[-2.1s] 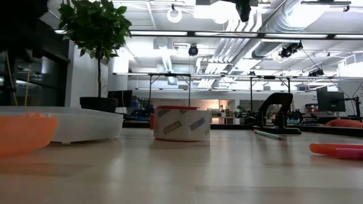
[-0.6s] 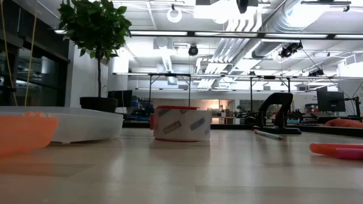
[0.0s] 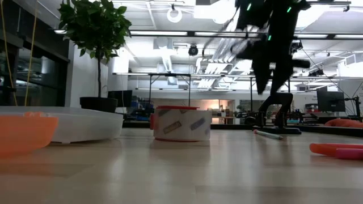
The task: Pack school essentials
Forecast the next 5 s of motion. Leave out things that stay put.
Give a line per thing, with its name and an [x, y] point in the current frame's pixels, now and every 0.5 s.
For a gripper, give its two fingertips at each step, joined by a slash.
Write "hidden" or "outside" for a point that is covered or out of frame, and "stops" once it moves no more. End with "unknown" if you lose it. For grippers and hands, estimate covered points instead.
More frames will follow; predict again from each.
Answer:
grey pen with orange cap: [269, 135] [269, 135] [269, 135] [271, 135] [276, 129] [260, 95] [221, 43] hidden hidden [183, 1] [175, 3]
robot's right gripper: [259, 97]/[271, 97] [252, 126]/[264, 125] [252, 127]/[264, 127] [256, 135]/[265, 135] [260, 133]/[260, 133] [237, 83]/[237, 83] [208, 19]/[208, 19] outside outside outside outside

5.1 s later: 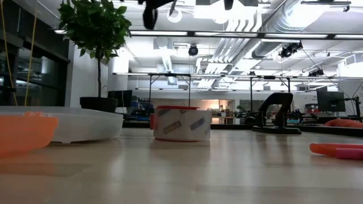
grey pen with orange cap: [174, 3] [145, 3] hidden hidden [48, 76] [44, 103] [55, 105] [67, 107] [69, 111] stops
robot's left gripper: outside outside outside outside [26, 74]/[25, 74] [20, 90]/[19, 90] [53, 95]/[52, 95] [62, 95]/[60, 95] [63, 96]/[55, 94] [75, 78]/[60, 73] [97, 89]/[87, 87]

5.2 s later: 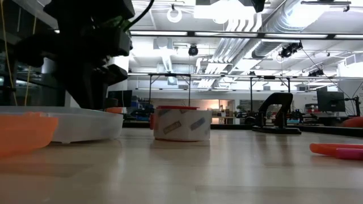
robot's left gripper: [97, 95]/[88, 94] [88, 97]/[87, 97] [86, 95]/[84, 95] [81, 95]/[79, 95] [85, 94]/[84, 94] [86, 94]/[76, 93] outside outside stops
robot's right gripper: outside outside outside outside outside outside outside outside outside [319, 28]/[304, 53] outside

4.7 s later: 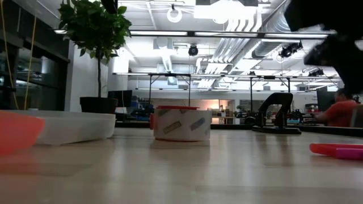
red-handled scissors: [345, 150] [343, 150] [347, 151] [345, 150] [343, 149] [337, 147] [333, 127] [258, 87] [233, 59] [208, 30] [183, 2]
robot's right gripper: outside/[356, 95] outside outside outside/[345, 138] outside/[352, 155] outside/[362, 156] [352, 128]/[351, 128] [240, 76]/[240, 76] outside outside outside

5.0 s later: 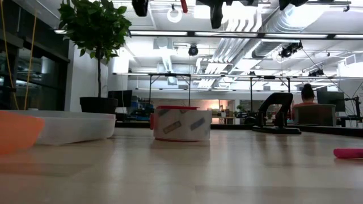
red-handled scissors: [183, 2] [184, 2] [184, 2] [161, 3] [136, 1] [87, 41] [39, 82] [41, 99] [43, 116] hidden hidden
robot's left gripper: outside outside outside outside outside outside [71, 58]/[69, 56] [56, 91]/[50, 89] [60, 96]/[49, 93] [80, 57]/[61, 49] outside

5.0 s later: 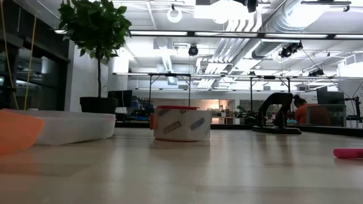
pink marker: [354, 153] [354, 153] [354, 153] [354, 153] [354, 153] [351, 147] [334, 119] [254, 67] [213, 16] [207, 5] [183, 5]
robot's right gripper: outside outside outside/[233, 11] outside/[351, 85] outside outside outside [248, 67]/[248, 67] [207, 6]/[207, 6] outside outside

